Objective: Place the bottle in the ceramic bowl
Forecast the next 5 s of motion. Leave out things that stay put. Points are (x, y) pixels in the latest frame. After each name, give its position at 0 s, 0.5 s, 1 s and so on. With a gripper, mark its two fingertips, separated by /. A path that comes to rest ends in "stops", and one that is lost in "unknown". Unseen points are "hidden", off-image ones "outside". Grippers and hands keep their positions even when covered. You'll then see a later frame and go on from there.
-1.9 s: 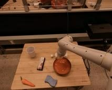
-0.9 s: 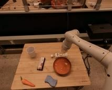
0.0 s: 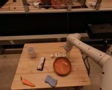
white plastic bottle: (59, 55) (59, 55) (59, 55) (59, 56) (59, 56) (59, 56) (59, 56) (59, 57) (60, 57) (60, 58) (61, 60)
red-brown ceramic bowl: (62, 66) (62, 66) (62, 66) (62, 67) (62, 67) (62, 67) (63, 67) (63, 68) (64, 70) (64, 71) (65, 71)
robot's right gripper: (66, 56)/(60, 48) (67, 56)/(60, 48) (67, 57)/(60, 50) (64, 56)/(61, 53) (64, 53)/(64, 53) (64, 53)/(63, 53) (64, 53)/(64, 52) (65, 53)/(64, 53) (66, 54)/(65, 53) (66, 55)/(64, 53) (63, 54)/(63, 53)

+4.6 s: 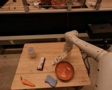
white plastic bottle: (60, 58) (61, 60) (62, 63) (64, 64) (65, 64) (65, 64) (65, 65) (64, 65) stops
robot's right gripper: (66, 55)/(64, 53) (63, 54)/(62, 54) (65, 58)/(65, 58) (73, 59)/(72, 58) (70, 59)/(69, 58) (72, 59)/(72, 59) (71, 59)/(71, 59) (71, 60)/(70, 59) stops

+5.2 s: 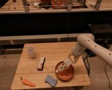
robot's right gripper: (70, 60)/(70, 59) (70, 60)/(69, 59) (70, 60)/(69, 59) (70, 60)/(69, 59) (70, 60)/(69, 59) (69, 60)/(69, 59) (69, 60)/(69, 60) (69, 60)/(68, 60) (70, 61)/(67, 59) stops

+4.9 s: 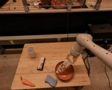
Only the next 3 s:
robot's right gripper: (70, 62)/(67, 59) (71, 63)/(66, 58) (71, 63)/(65, 58) (70, 62)/(66, 59) (68, 61)/(67, 60) (68, 61)/(67, 60) (71, 64)/(64, 58)

